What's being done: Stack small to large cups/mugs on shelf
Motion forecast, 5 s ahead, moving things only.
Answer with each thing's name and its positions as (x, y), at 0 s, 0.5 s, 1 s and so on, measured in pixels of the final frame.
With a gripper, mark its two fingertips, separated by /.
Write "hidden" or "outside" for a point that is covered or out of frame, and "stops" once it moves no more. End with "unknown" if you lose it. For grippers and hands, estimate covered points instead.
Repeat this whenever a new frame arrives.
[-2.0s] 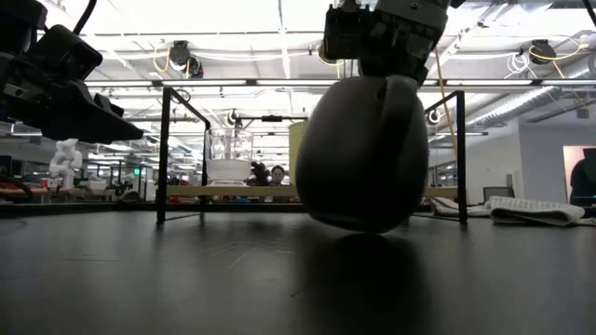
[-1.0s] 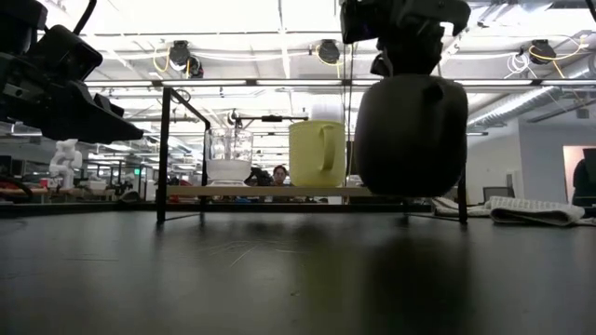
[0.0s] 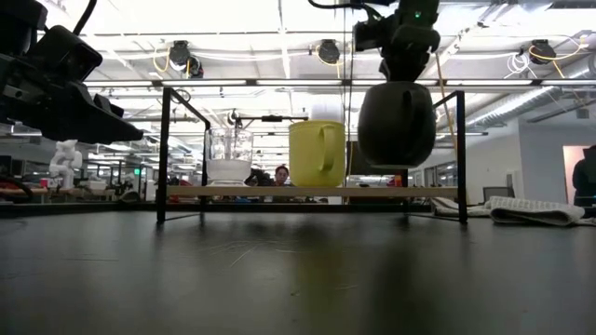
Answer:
black rounded mug: (397, 125) (394, 131) (393, 137) (392, 143) (390, 147) (387, 148) (382, 148) (377, 147) stops
yellow mug: (317, 154) (317, 154) (317, 154) (317, 154) (317, 154) (317, 154) (312, 153) (304, 153) stops
clear glass cup: (229, 157) (229, 157) (229, 157) (229, 157) (229, 157) (229, 157) (224, 157) (216, 157) stops
wooden shelf with black frame: (312, 177) (312, 177) (312, 177) (312, 177) (312, 177) (312, 177) (307, 177) (299, 177) stops
right gripper: (395, 104)/(401, 104) (392, 111)/(399, 111) (391, 117)/(398, 117) (391, 123)/(398, 123) (388, 127)/(395, 127) (385, 128)/(392, 128) (382, 127)/(388, 127) (376, 127)/(383, 127) (373, 125)/(381, 125) stops

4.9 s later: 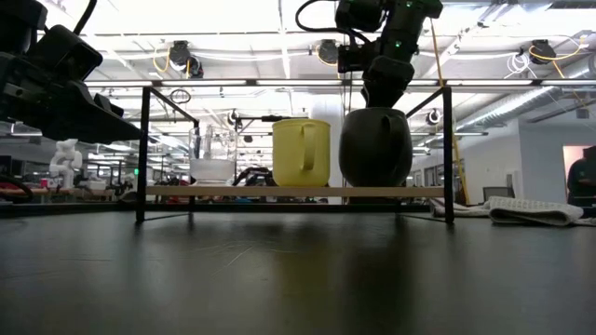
left gripper: (142, 135)/(143, 132) (139, 116)/(140, 113) (137, 98)/(138, 94) (134, 79)/(136, 75) (116, 38)/(117, 33) (127, 38)/(127, 33) (119, 53)/(119, 49) (116, 68)/(116, 63) (115, 65)/(115, 62) (115, 66)/(116, 62) (125, 83)/(126, 79)
right gripper: (372, 125)/(381, 122) outside outside outside outside (488, 9)/(492, 4) (504, 19)/(506, 15) (505, 38)/(505, 33) (499, 61)/(500, 56) (478, 74)/(478, 70) (477, 78)/(477, 74)

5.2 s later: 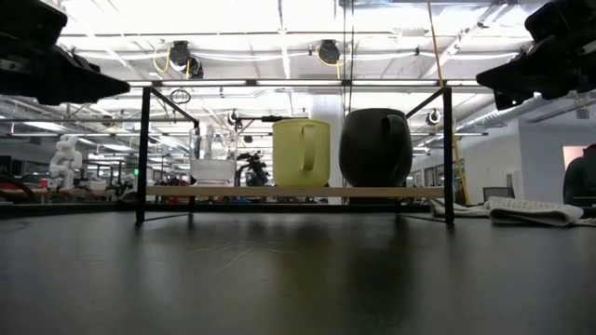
left gripper: (129, 89)/(130, 86) (140, 94)/(140, 90) stops

